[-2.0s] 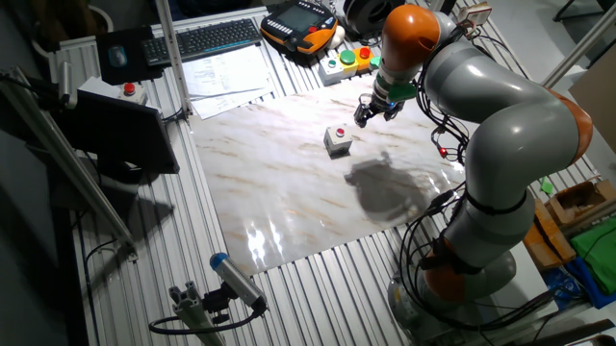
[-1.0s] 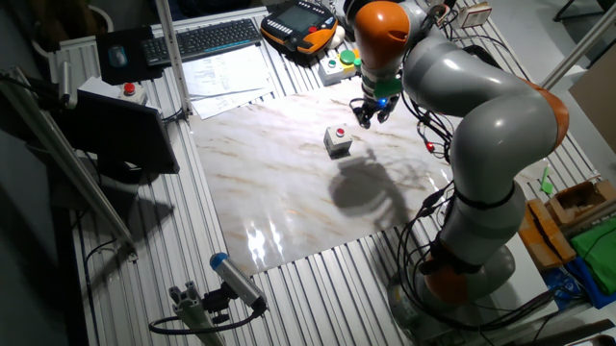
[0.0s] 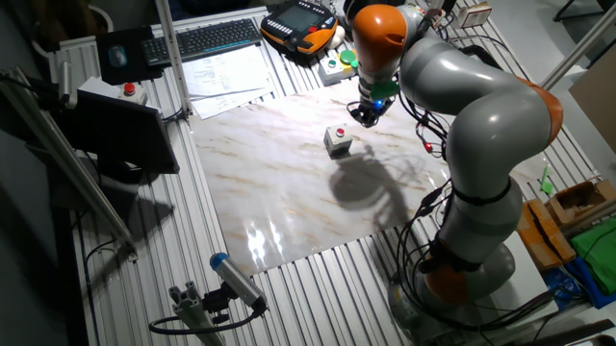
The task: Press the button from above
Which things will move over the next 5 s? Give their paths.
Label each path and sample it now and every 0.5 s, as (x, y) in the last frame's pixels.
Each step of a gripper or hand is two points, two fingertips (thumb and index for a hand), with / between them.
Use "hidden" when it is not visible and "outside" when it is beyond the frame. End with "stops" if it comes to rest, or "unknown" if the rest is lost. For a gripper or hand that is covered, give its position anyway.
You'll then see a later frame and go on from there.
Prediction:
human hand: outside outside outside outside outside outside (211, 9)/(214, 13) (217, 8)/(221, 13) (226, 8)/(232, 12) (220, 9)/(225, 13) (213, 10)/(217, 14)
gripper: (367, 124)/(367, 124) (367, 125)/(367, 125) (360, 132)/(360, 132) (360, 137)/(360, 137) (359, 136)/(359, 136) (351, 133)/(351, 133) (349, 132)/(349, 132) stops

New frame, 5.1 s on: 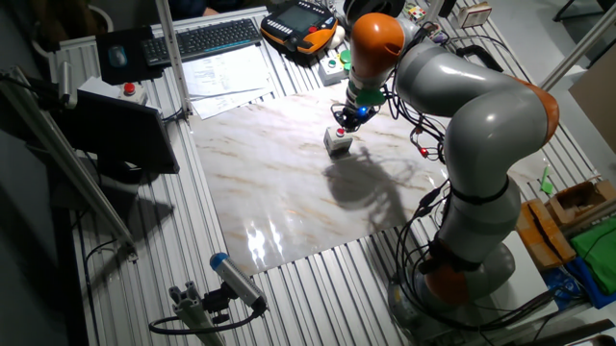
human hand: (212, 11)/(216, 14) (212, 11)/(216, 14) (219, 9)/(224, 13) (230, 6)/(238, 11) outside outside outside outside outside outside outside
gripper: (348, 129)/(348, 129) (349, 127)/(349, 127) (349, 126)/(349, 126) (349, 125)/(349, 125) (349, 124)/(349, 124) (347, 124)/(347, 124) (342, 124)/(342, 124) stops

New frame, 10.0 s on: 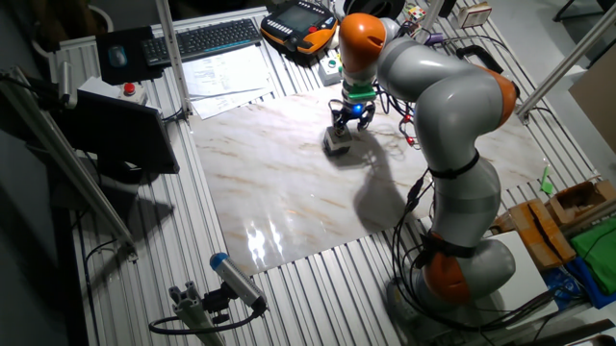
gripper: (340, 131)/(357, 129) (340, 132)/(357, 129) (340, 132)/(357, 130) (340, 133)/(357, 130) (341, 131)/(358, 128) (343, 129)/(359, 126) (345, 126)/(356, 124) (353, 122)/(353, 122) (353, 122)/(353, 122) (354, 121)/(354, 121) (359, 119)/(359, 119)

